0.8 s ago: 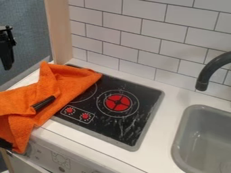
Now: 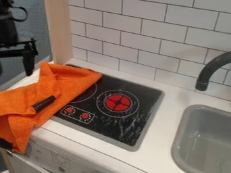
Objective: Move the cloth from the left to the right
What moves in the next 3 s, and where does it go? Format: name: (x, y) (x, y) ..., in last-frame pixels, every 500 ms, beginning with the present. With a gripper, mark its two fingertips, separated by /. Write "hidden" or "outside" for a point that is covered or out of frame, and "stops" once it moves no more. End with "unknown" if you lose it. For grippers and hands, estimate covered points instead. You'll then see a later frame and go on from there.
orange cloth: (39, 100) (39, 100) (41, 100) (48, 100) (68, 104) (92, 109) (107, 113)
black robot gripper: (0, 75)/(29, 75) (25, 83)/(52, 85) (45, 88)/(72, 90) (60, 86)/(85, 88) (83, 91)/(109, 95) (109, 98)/(135, 105) (125, 104)/(151, 112)

